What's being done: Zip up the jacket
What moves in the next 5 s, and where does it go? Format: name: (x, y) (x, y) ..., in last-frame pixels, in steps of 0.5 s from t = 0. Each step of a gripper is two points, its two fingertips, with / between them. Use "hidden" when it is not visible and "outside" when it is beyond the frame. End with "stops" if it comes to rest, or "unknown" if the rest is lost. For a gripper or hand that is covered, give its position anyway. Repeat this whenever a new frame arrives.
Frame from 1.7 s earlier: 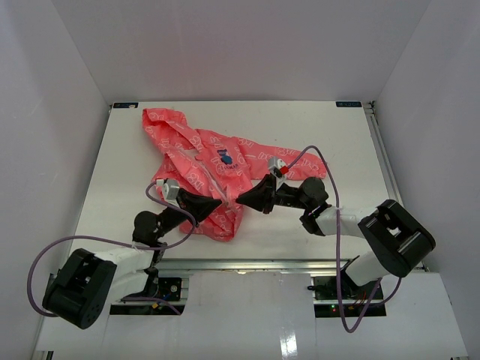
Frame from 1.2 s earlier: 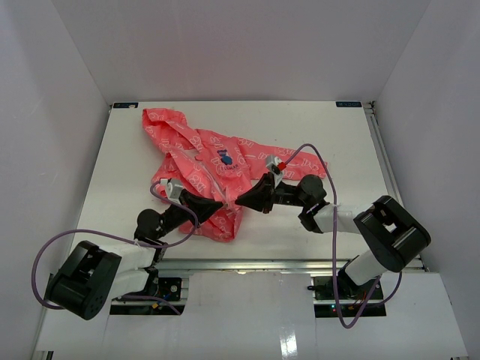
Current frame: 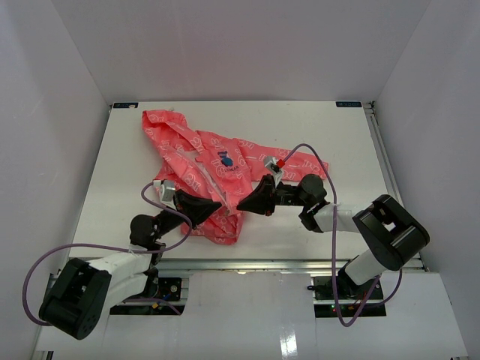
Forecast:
robot's right gripper: (237, 205)/(237, 205) (237, 205)/(237, 205) (237, 206)/(237, 206) (238, 205)/(238, 205) (238, 205)/(238, 205) (237, 203)/(237, 203) (237, 203)/(237, 203) (235, 200)/(235, 200) (234, 199)/(234, 199) (231, 199)/(231, 199) (228, 200)/(228, 200)

